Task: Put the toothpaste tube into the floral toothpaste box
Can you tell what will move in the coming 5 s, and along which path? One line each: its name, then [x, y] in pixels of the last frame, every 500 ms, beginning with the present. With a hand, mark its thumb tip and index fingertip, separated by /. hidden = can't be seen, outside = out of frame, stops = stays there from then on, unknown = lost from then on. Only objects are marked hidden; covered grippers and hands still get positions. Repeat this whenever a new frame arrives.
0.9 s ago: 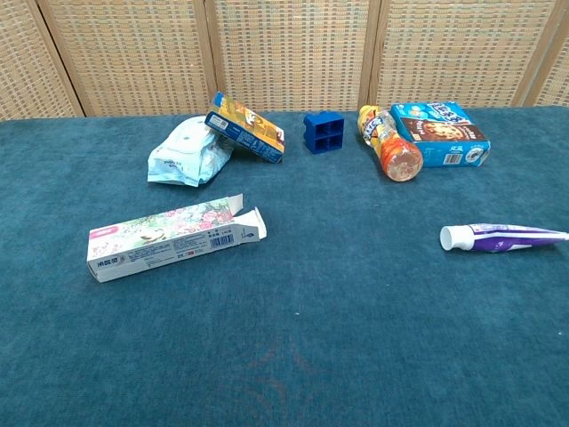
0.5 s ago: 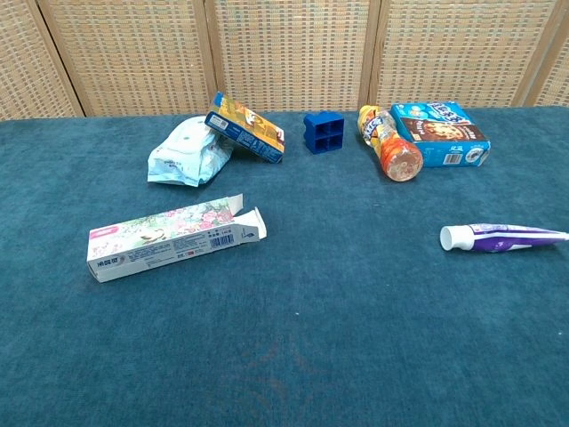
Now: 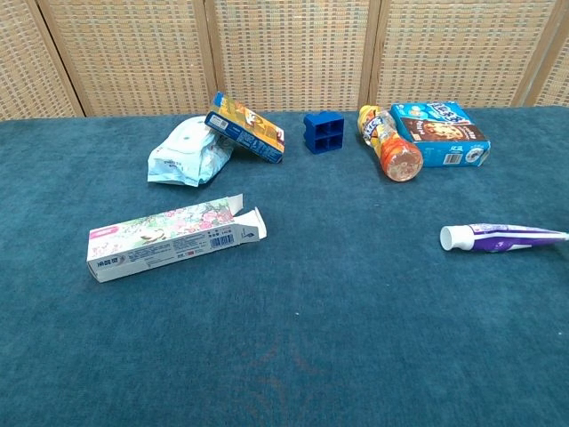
purple toothpaste tube: [502, 238] [502, 238] [502, 238] [502, 238] [500, 237] [519, 197] [549, 188] [558, 183] [561, 163] [563, 118] [552, 33]
floral toothpaste box: [172, 238] [172, 238] [172, 238] [172, 238] [172, 238] [172, 238] [172, 238] [172, 238] [184, 217] [212, 170] [274, 115]
left robot hand: outside outside outside outside outside outside [84, 238]/[117, 152] [145, 264]/[172, 186] [163, 240]/[178, 178] [192, 199]/[197, 144] [244, 156]/[249, 98]
right robot hand: outside [548, 231]/[517, 190] [537, 238]/[513, 213] [533, 248]/[509, 224] [530, 248]/[517, 228] [554, 210]/[540, 187] outside outside outside outside outside

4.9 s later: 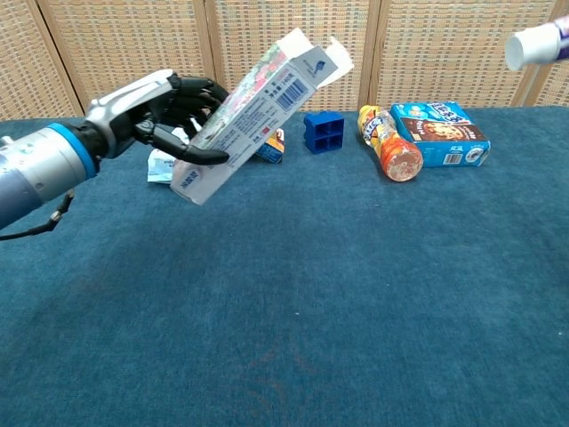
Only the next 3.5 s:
purple toothpaste tube: [562, 41] [514, 1] [511, 6] hidden hidden hidden hidden hidden
floral toothpaste box: [257, 117] [344, 108] [391, 86] [429, 65] [456, 56] [405, 89] [262, 161] [221, 218]
left robot hand: [229, 157]/[232, 100] [305, 152]/[316, 91] [344, 134]/[354, 71] [383, 111]/[389, 51] [420, 100]/[418, 42] [357, 131]/[368, 68] [224, 191]/[250, 133] [187, 240]/[220, 190]

